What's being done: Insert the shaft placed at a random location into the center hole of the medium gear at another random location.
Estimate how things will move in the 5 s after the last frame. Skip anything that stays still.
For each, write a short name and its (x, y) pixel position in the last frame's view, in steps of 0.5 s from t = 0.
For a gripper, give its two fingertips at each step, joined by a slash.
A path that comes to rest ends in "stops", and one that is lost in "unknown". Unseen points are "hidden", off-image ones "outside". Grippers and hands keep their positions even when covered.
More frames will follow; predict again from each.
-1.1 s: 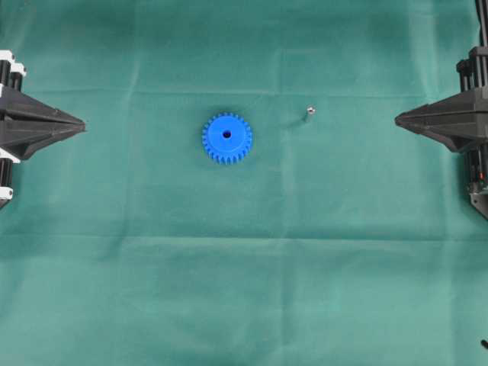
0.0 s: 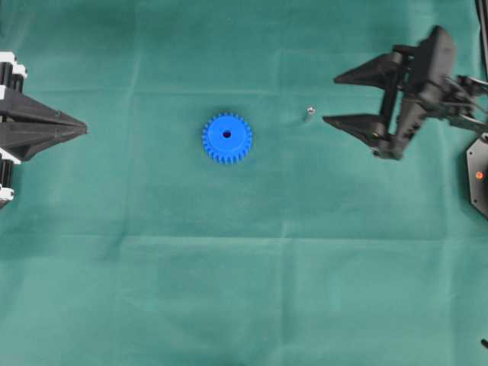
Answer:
small metal shaft: (310, 114) (310, 114) (310, 111) (309, 103) (309, 95) (304, 95) (266, 109) (228, 119) (226, 126) (226, 129) (226, 131)
robot's right gripper: (320, 119)/(331, 76) (300, 119)/(313, 81) (303, 110)/(309, 93) (304, 105)/(307, 98) (304, 91)/(306, 83) (304, 88)/(306, 81) (255, 106)/(257, 98) (216, 117)/(217, 109) (215, 122)/(216, 114) (218, 127)/(219, 119) (217, 128)/(219, 120)

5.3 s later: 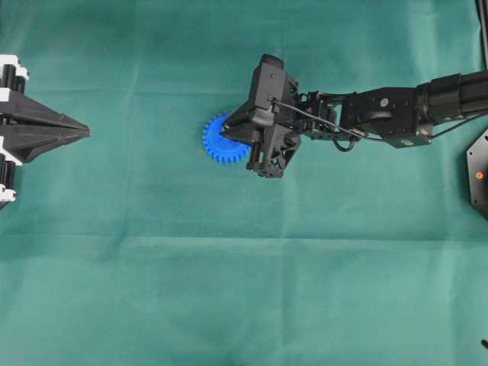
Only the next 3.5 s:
robot's right gripper: (216, 131)/(218, 124) (216, 133)/(217, 125) (216, 133)/(217, 125) (211, 151)/(219, 108) (211, 136)/(220, 89) (220, 132)/(229, 83) (265, 132)/(273, 82) (307, 133)/(313, 82)

